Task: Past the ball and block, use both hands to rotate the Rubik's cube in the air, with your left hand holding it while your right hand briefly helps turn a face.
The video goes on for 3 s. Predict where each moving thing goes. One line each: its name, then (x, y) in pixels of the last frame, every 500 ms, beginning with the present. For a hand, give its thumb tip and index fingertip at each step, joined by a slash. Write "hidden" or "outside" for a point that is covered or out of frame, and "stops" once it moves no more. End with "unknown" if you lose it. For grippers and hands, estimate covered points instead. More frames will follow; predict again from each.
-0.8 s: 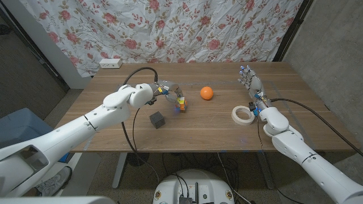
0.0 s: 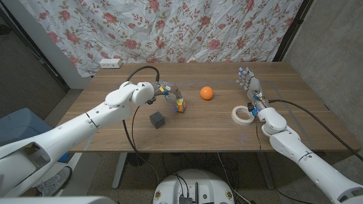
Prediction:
left robot hand: (177, 107)/(182, 100) (176, 108)/(183, 100) (177, 109)/(183, 98) (177, 109)/(182, 95) (178, 106)/(180, 91) (177, 100)/(176, 87) (175, 94)/(173, 82)

